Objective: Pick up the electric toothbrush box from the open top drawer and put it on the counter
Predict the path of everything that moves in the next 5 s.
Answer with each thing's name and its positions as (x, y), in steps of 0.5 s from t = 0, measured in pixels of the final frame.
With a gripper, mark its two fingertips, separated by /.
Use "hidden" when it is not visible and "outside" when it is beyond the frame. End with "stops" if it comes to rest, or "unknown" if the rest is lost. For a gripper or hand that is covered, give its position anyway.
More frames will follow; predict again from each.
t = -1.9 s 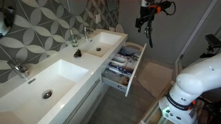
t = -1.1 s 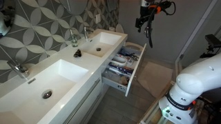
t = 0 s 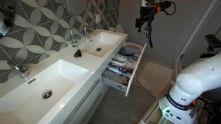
gripper: (149, 27)/(140, 31) (143, 32)/(135, 38) (134, 44)/(128, 51) (131, 49)/(125, 58) (130, 49)/(125, 57) (125, 53)/(121, 62) (126, 59)/(123, 67) (126, 59)/(123, 67) (125, 59)/(121, 67) (123, 59)/(120, 66) (121, 61)/(118, 68)

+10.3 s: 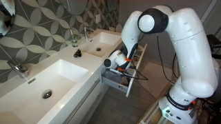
blue electric toothbrush box: (121, 70) (121, 70) (121, 69) (121, 68) (121, 67) (120, 65) (118, 63) (119, 63) (120, 63) (121, 61) (122, 55)
gripper: (120, 64)/(119, 65) (120, 64)/(119, 65) (119, 63)/(119, 64) (119, 63)/(119, 64) (120, 62)/(120, 63) (119, 63)/(119, 64) (116, 65)/(116, 66) (116, 66)/(116, 67) (120, 67)/(120, 68) (125, 62)/(125, 64) (124, 53)/(123, 55)

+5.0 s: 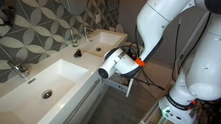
blue electric toothbrush box: (122, 55) (119, 49) (119, 49) (105, 51) (96, 53) (93, 54) (90, 56) (89, 58) (87, 60) (86, 62) (86, 63)
gripper: (124, 53)/(123, 55) (116, 46)/(116, 47) (116, 46)/(116, 47) (103, 48)/(103, 50) (93, 51)/(92, 52) (91, 54)/(91, 55) (90, 54)/(90, 56) (87, 55)/(87, 57) (86, 56)/(86, 61) (85, 57)/(84, 65) (82, 58)/(80, 69)

